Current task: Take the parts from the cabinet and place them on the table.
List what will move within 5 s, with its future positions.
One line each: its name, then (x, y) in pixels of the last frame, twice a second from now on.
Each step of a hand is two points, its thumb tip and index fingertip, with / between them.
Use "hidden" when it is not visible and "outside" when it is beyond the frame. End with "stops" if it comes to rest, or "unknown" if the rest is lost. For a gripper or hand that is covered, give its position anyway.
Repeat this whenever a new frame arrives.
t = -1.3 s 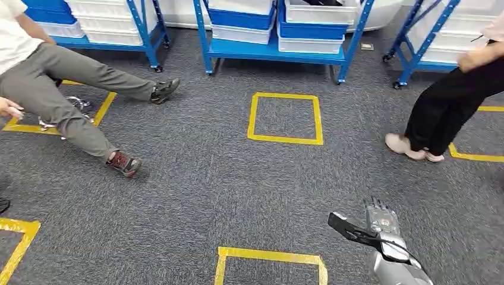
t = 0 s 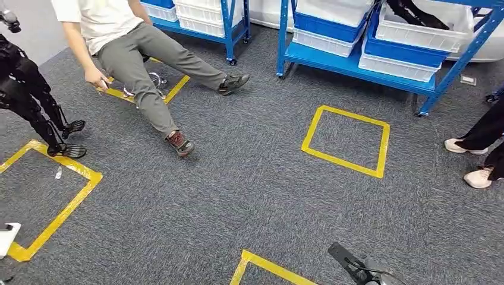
human hand on the left: (109, 83)/(106, 90) (121, 78)/(118, 84) (128, 76)/(125, 83) (132, 74)/(129, 81) (132, 76)/(129, 83) (109, 83)/(105, 89) (73, 100)/(69, 107) (30, 121)/(27, 129) outside outside outside

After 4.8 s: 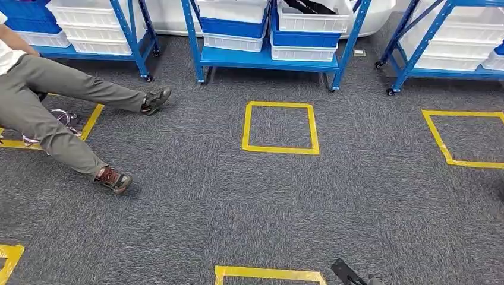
robot's right hand: (377, 279) (378, 280) (375, 284) (376, 283) (373, 284) (373, 282) (370, 280) (371, 282) (371, 283) outside outside

